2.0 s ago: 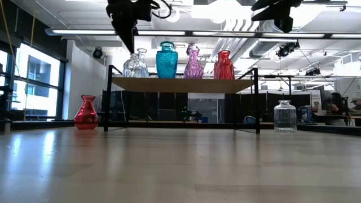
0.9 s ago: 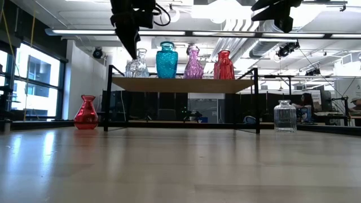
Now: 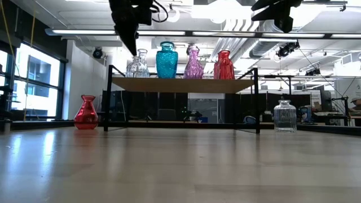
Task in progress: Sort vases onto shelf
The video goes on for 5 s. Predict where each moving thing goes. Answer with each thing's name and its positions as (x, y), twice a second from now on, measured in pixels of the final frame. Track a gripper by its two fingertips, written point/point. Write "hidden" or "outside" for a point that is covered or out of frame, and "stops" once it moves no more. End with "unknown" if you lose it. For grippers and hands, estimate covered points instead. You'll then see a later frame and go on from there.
robot's left gripper: (135, 55)/(135, 54) (128, 34)/(127, 32) (119, 7)/(117, 3) outside outside outside outside outside outside outside outside
robot's right gripper: (252, 11)/(252, 19) (252, 11)/(252, 19) (252, 11)/(252, 19) (251, 15)/(250, 20) (249, 5)/(251, 15) (293, 5)/(302, 15) outside outside outside outside outside

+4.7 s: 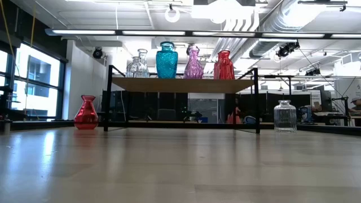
teal cylindrical bottle vase: hidden hidden hidden hidden (345, 94) (292, 87) (230, 81) (207, 91) (209, 113) stops
robot's left gripper: outside outside outside outside outside outside outside outside outside (128, 4)/outside (136, 2)/outside
robot's right gripper: outside outside outside outside outside (304, 48)/(304, 48) (226, 44)/(226, 44) (200, 40)/(200, 40) (205, 48)/(205, 48) (217, 60)/(217, 60) (228, 31)/(228, 31)

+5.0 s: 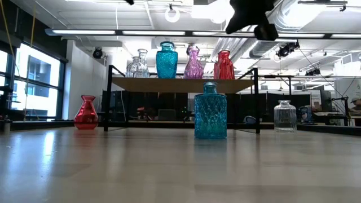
teal cylindrical bottle vase: (210, 113) (210, 113) (210, 113) (210, 113) (210, 113) (210, 113) (210, 113) (209, 113) (206, 113) (204, 113) (201, 113)
robot's left gripper: (134, 3)/outside outside outside (200, 29)/(209, 18) (202, 65)/(211, 58) (199, 81)/(210, 76) (200, 82)/(211, 77) (199, 91)/(210, 86) (198, 93)/(205, 90) (201, 92)/(202, 92) (200, 92)/(201, 92)
robot's right gripper: (228, 32)/(228, 32) (239, 32)/(239, 32) (251, 39)/(251, 39) (263, 46)/(263, 46) stops

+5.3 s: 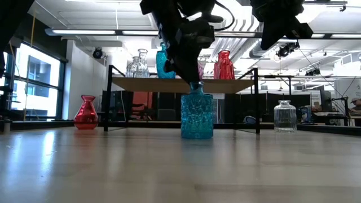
teal cylindrical bottle vase: (197, 113) (181, 105) (168, 69) (159, 46) (163, 36) (157, 45) (160, 52) (162, 59) stops
robot's left gripper: (198, 88)/(198, 88) (185, 82)/(185, 82) (170, 47)/(170, 47) (157, 28)/(157, 28) (159, 21)/(160, 21) (156, 28)/(156, 28) (161, 42)/(161, 42) (161, 43)/(161, 43) stops

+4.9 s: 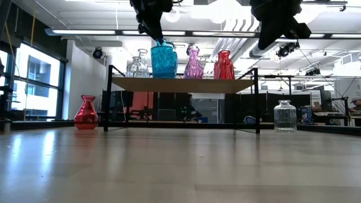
robot's left gripper: (162, 44)/(162, 43) (164, 46)/(165, 45) (164, 47)/(165, 46) (165, 47)/(166, 46) (164, 47)/(166, 45) (162, 39)/(164, 36) (160, 9)/(161, 3) outside outside outside outside
robot's right gripper: (261, 48)/(261, 48) (261, 48)/(261, 48) (261, 48)/(261, 48) (261, 48)/(261, 48) (261, 48)/(261, 48) (261, 48)/(261, 48) (261, 48)/(261, 48) (261, 48)/(261, 48) (259, 48)/(259, 48) (292, 35)/(292, 35) (352, 8)/(352, 8)

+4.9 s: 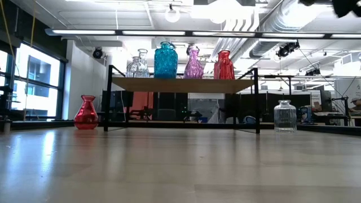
robot's right gripper: (341, 13)/(341, 13) outside outside outside outside outside outside outside outside outside outside

